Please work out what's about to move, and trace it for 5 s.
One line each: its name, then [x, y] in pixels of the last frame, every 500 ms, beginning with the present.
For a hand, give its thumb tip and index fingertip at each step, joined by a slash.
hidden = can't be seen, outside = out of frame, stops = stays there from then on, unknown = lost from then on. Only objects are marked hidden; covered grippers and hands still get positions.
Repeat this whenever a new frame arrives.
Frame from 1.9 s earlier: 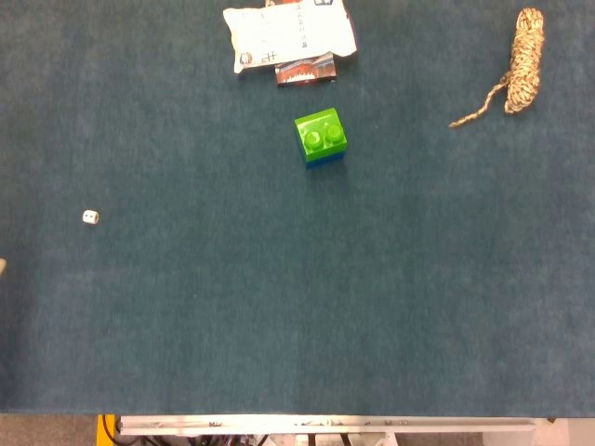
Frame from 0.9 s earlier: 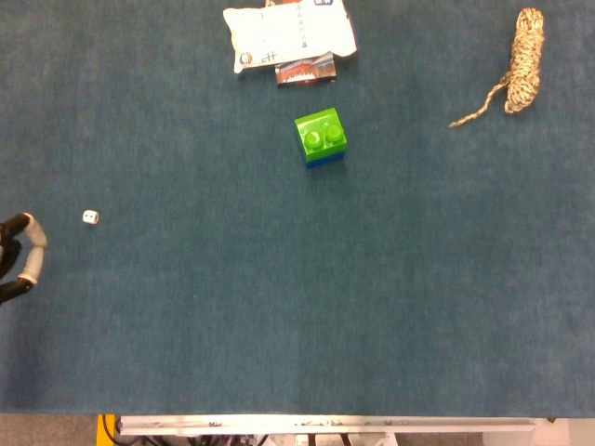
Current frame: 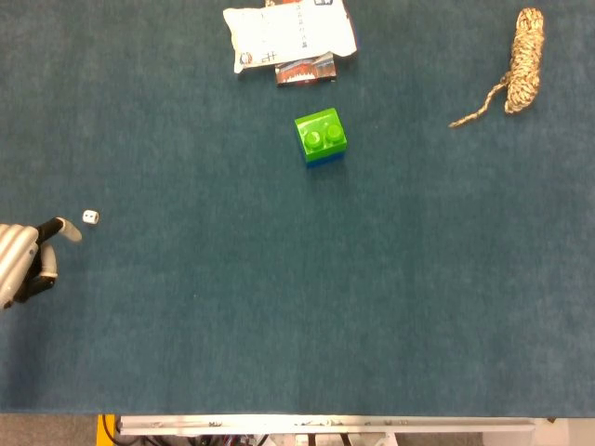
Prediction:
small white die: [90, 216] [90, 216] [90, 216] [90, 216] [90, 216] [90, 216] [90, 215] [91, 211] [92, 204] stops
left robot hand: [46, 245]/[79, 239] [61, 247]/[92, 243] [73, 243]/[101, 237] [69, 242]/[96, 235] [67, 240]/[93, 233] [67, 237]/[93, 231] [67, 233]/[92, 228] [67, 227]/[93, 221] [70, 217]/[95, 211] [73, 224]/[98, 219] [75, 225]/[100, 220]

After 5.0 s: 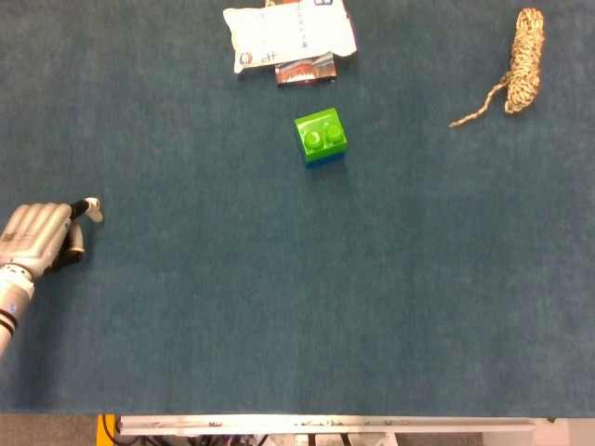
small white die: [92, 204] [91, 203] [90, 196] [91, 194] [92, 192] [92, 190] [93, 185] [94, 181] [95, 180] stops
left robot hand: [75, 225]/[100, 220] [73, 219]/[96, 216] [69, 211]/[91, 205] [70, 212]/[92, 207] [70, 211]/[92, 206] [69, 204]/[90, 200] [67, 195]/[89, 190] [68, 196]/[89, 191] [72, 201]/[91, 196] [75, 199]/[94, 194] [79, 191]/[98, 186]

